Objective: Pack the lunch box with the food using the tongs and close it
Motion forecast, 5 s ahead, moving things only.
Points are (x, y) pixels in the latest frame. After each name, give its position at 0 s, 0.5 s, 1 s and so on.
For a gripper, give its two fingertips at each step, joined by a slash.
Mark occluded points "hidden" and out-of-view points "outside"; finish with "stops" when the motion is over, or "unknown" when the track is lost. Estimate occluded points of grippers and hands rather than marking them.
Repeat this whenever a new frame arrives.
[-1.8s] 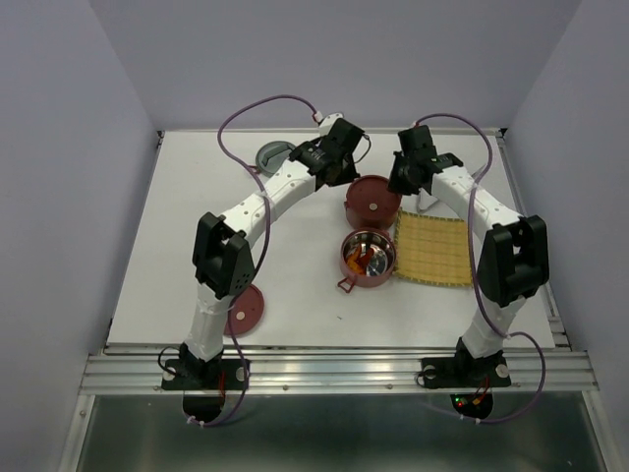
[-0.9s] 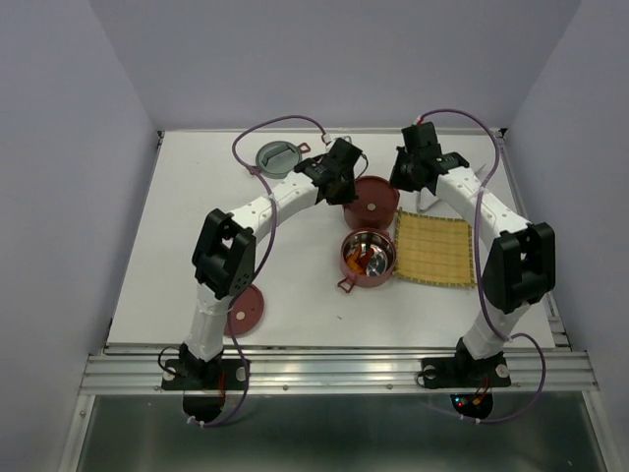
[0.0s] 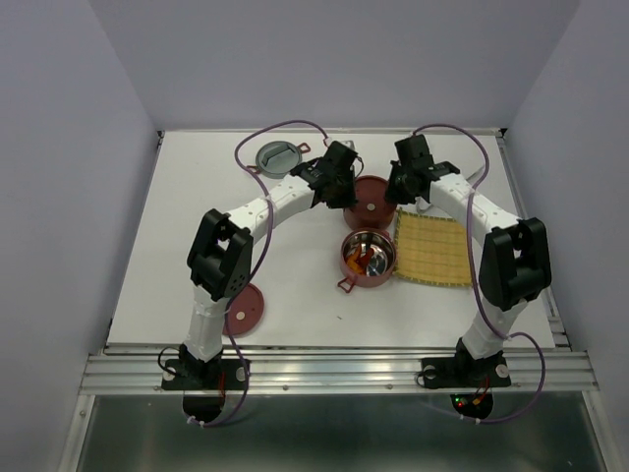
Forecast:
round dark red lid: (236, 308) (236, 308) (236, 308) (236, 308) (236, 308) (236, 308) (236, 308) (244, 299) (263, 278) (288, 271) (298, 270)
robot's left gripper: (353, 205)/(353, 205) (342, 195)/(342, 195) (338, 201)/(338, 201) (296, 191)/(296, 191) (258, 226)/(258, 226) (252, 252)/(252, 252) (247, 276)/(263, 271) (255, 295)/(262, 292) (281, 273)/(281, 273) (318, 266)/(331, 266) (280, 238)/(294, 235)
robot's right gripper: (387, 199)/(387, 199) (380, 177)/(380, 177) (374, 190)/(374, 190) (362, 199)/(362, 199) (365, 204)/(365, 204) (368, 193)/(368, 193) (362, 186)/(369, 187) (367, 169)/(381, 172) (373, 182)/(387, 184) (379, 183)/(393, 186) (350, 201)/(365, 201)

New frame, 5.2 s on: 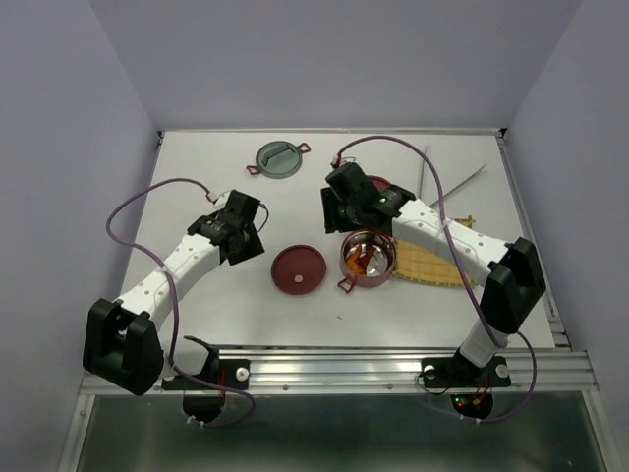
round dark red lid: (299, 269) (299, 269) (296, 271) (301, 251) (333, 232) (366, 241) (369, 249) stops
robot's left gripper: (245, 257)/(257, 252) (237, 257)/(248, 252) (240, 255)/(250, 250) (235, 254)/(245, 249) (243, 242)/(252, 238) (284, 246)/(294, 244) (287, 246)/(296, 244) (288, 247)/(297, 245) (295, 244)/(299, 244) (341, 235)/(341, 235) (354, 245)/(354, 245)
robot's right gripper: (327, 225)/(344, 222) (314, 262)/(330, 256) (318, 264)/(321, 263) (319, 245)/(319, 245) (368, 219)/(368, 219) (394, 236)/(394, 236) (402, 244)/(402, 244) (398, 249)/(398, 249) (393, 250)/(403, 249) (394, 235)/(394, 235) (385, 246)/(385, 246)

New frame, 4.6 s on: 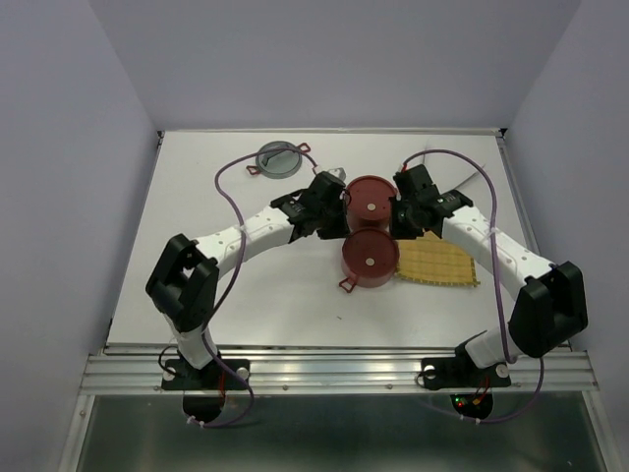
robot's left gripper: (350, 234)/(350, 234) (356, 244)/(356, 244) (351, 244)/(351, 244) (348, 242)/(348, 242) (348, 245)/(348, 245) (343, 236)/(343, 236) (317, 225)/(317, 225) (291, 220)/(291, 220) (291, 224)/(291, 224) stops
robot's right gripper: (391, 236)/(391, 236) (384, 247)/(384, 247) (381, 234)/(381, 234) (370, 243)/(370, 243) (367, 241)/(367, 241) (364, 235)/(364, 235) (355, 234)/(355, 234) (351, 243)/(351, 243) (356, 238)/(356, 238) (366, 244)/(366, 244) (364, 239)/(364, 239)

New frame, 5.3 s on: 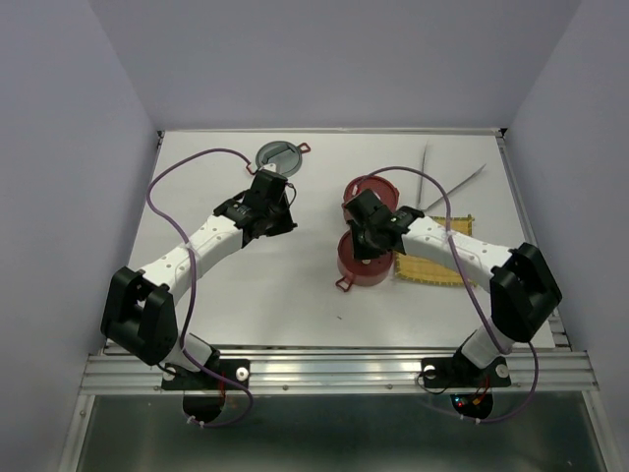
round dark red lid: (367, 252) (367, 252) (360, 253) (349, 254) (342, 256) stops
red steel-lined food container with loop handle: (366, 257) (366, 257) (359, 258) (348, 260) (341, 261) stops
closed dark red lunch box tier: (371, 205) (371, 205) (371, 205) (371, 205) (371, 205) (359, 206) (329, 208) stops
robot's left gripper: (292, 225)/(292, 225) (289, 225)/(289, 225) (284, 222)/(284, 222) (280, 216)/(280, 216) (282, 207)/(282, 207) (286, 205)/(286, 205) (278, 204)/(278, 204) (278, 223)/(278, 223) (300, 251)/(304, 249) (300, 253)/(304, 252) (295, 255)/(298, 254)
robot's right gripper: (357, 256)/(357, 256) (366, 239)/(366, 239) (397, 236)/(397, 236) (377, 250)/(377, 250) (413, 200)/(413, 200) (388, 197)/(388, 197) (368, 207)/(368, 207) (380, 218)/(388, 219) (364, 236)/(376, 235) (359, 241)/(362, 241) (363, 248)/(363, 248)

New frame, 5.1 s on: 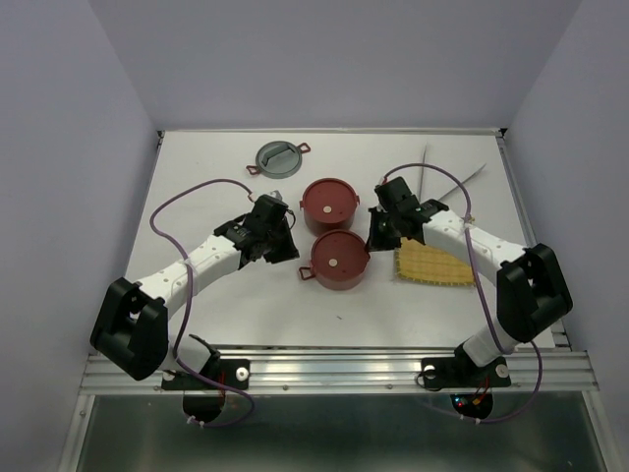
robot's left gripper: (294, 255)/(298, 254) (279, 198)/(279, 198) (305, 182)/(305, 182) (312, 205)/(312, 205) (311, 205)/(311, 205) (308, 200)/(308, 200) (303, 197)/(303, 197) (301, 196)/(301, 196) (300, 193)/(300, 193) (282, 214)/(282, 214) (293, 250)/(299, 247)
robot's right gripper: (365, 249)/(365, 249) (361, 243)/(373, 245) (369, 236)/(383, 239) (361, 202)/(361, 202) (353, 197)/(353, 197) (352, 192)/(352, 192) (324, 200)/(324, 200) (327, 201)/(327, 201) (358, 217)/(365, 218) (358, 250)/(375, 251) (372, 244)/(386, 246)

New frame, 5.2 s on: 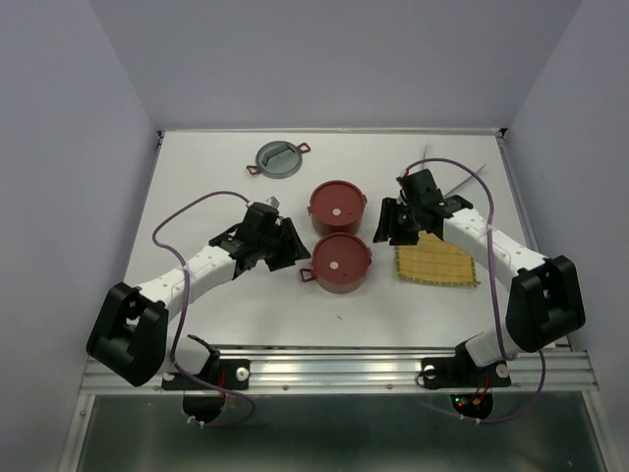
round dark red lid: (341, 259) (341, 259) (341, 259) (339, 257) (338, 257) (339, 255) (341, 249) (344, 222) (343, 203) (342, 191) (341, 186)
red steel-lined food container with loop handle: (340, 264) (340, 264) (340, 264) (338, 262) (337, 262) (338, 260) (340, 254) (343, 227) (342, 207) (341, 196) (340, 192)
robot's left gripper: (295, 261)/(310, 255) (306, 263)/(320, 256) (309, 265)/(322, 258) (310, 267)/(320, 262) (310, 266)/(317, 263) (310, 266)/(317, 262) (311, 256)/(318, 253) (312, 228)/(320, 225) (312, 218)/(320, 215) (310, 197)/(318, 194) (314, 194)/(321, 191)
robot's right gripper: (373, 241)/(387, 243) (364, 249)/(378, 251) (363, 252)/(370, 253) (361, 250)/(365, 251) (359, 251)/(366, 252) (359, 250)/(364, 252) (363, 244)/(368, 246) (368, 216)/(373, 217) (367, 205)/(372, 206) (360, 180)/(365, 181) (363, 178)/(368, 179)

